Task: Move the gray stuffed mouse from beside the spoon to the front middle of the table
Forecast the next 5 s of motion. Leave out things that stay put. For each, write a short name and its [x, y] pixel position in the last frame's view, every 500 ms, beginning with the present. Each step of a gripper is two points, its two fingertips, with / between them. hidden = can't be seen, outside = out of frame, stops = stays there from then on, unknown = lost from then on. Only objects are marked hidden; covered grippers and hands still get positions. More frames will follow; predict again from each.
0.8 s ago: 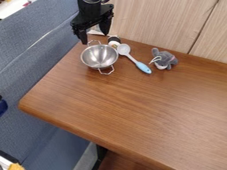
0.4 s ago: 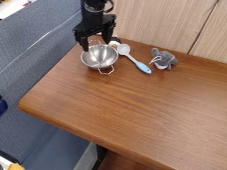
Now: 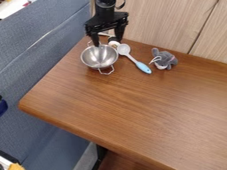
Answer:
gray stuffed mouse: [164, 59] [164, 59] [164, 59] [165, 59] [166, 59] [162, 58] [151, 59] [133, 79] [127, 94] [125, 103] [126, 102]
black robot gripper: [97, 46]/[119, 41] [129, 49]/[152, 46] [149, 55]/[172, 54] [153, 61]/[172, 60] [156, 63]/[172, 61] [153, 62]/[168, 61] [141, 63]/[156, 61] [123, 81]/[137, 79] [115, 96]/[132, 95] [110, 105]/[131, 106] [109, 101]/[135, 107]

